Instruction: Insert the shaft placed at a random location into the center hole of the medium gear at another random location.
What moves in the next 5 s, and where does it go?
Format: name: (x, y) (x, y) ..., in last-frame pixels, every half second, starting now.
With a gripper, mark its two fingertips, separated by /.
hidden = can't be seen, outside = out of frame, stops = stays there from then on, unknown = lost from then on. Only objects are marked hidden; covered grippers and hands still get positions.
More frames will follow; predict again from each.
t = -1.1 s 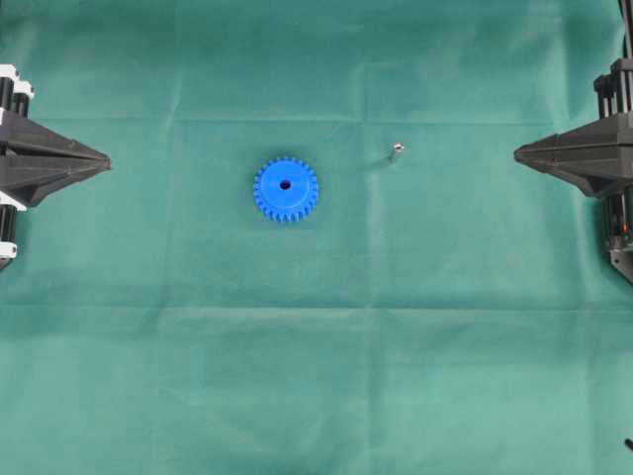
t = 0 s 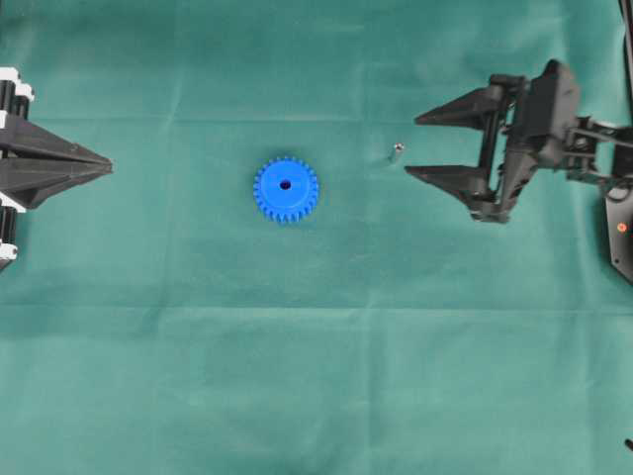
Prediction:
small metal shaft: (397, 152) (397, 152) (397, 152) (397, 151) (397, 144) (381, 144) (339, 153) (290, 168) (278, 174) stops
robot's right gripper: (402, 171)/(412, 116) (387, 173)/(399, 124) (384, 164)/(393, 134) (388, 153)/(390, 145) (389, 141)/(391, 132) (386, 138)/(388, 130) (322, 150)/(323, 141) (267, 171)/(268, 162) (264, 174)/(265, 165) (270, 176)/(271, 167) (266, 178)/(267, 170)

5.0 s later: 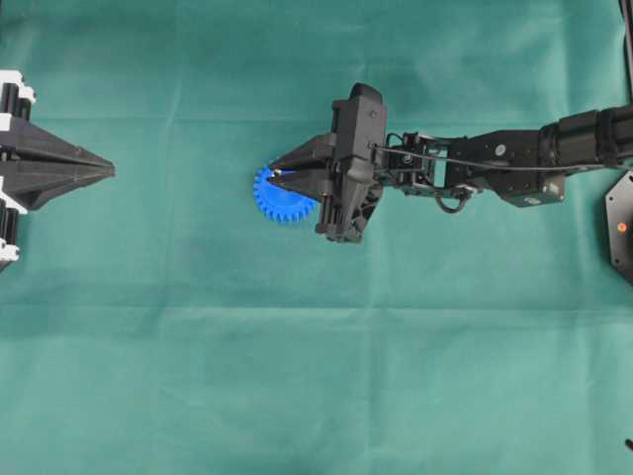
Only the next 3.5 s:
robot's right gripper: (266, 178)/(267, 169) (269, 177)/(270, 168) (267, 171)/(268, 162) (268, 173)/(269, 165) (267, 177)/(269, 168) (271, 183)/(273, 175) (274, 186)/(275, 178) (271, 208)/(279, 163)

